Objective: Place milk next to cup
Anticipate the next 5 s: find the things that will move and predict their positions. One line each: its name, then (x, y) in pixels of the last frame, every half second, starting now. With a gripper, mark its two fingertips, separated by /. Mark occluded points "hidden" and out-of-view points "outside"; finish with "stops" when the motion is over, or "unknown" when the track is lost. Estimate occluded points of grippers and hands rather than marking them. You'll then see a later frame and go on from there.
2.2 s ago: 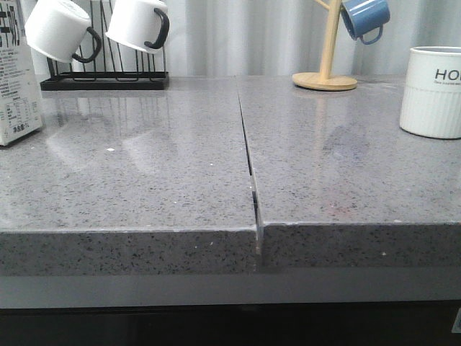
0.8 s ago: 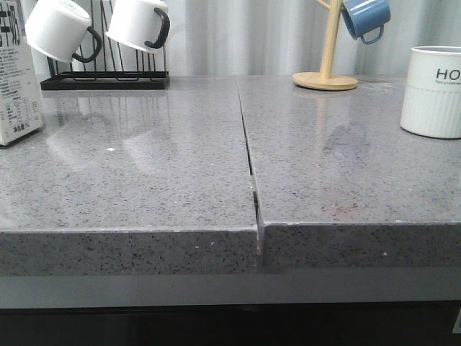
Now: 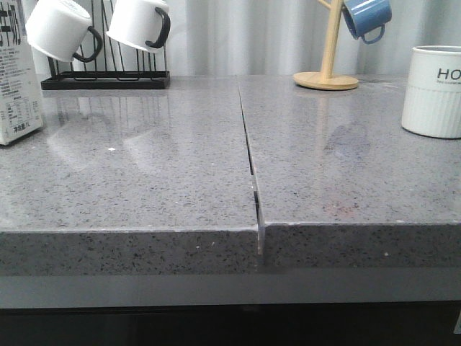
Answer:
white HOME mug: (441, 92) (441, 92) (444, 90) (414, 78) (312, 68) (261, 99) (253, 102) stops
robot's right gripper: outside outside outside (451, 79)/(453, 79) (330, 80)/(332, 80) (291, 109)/(294, 109) (282, 112)/(311, 110) (345, 60)/(366, 60) outside outside outside

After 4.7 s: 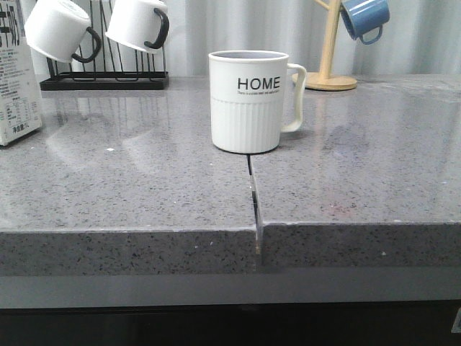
blue and white milk carton: (13, 72) (13, 72) (13, 72) (13, 72) (13, 72) (13, 72) (13, 72) (12, 67) (25, 51) (83, 48) (143, 61)
robot's left gripper: outside outside outside outside outside outside outside outside outside outside (133, 2)/outside

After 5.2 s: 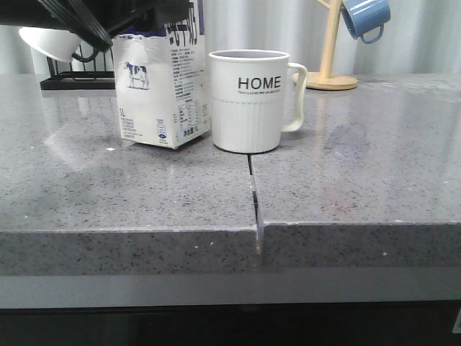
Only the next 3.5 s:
robot's left gripper: (146, 6)/outside (148, 17)/(201, 9) outside outside outside stops

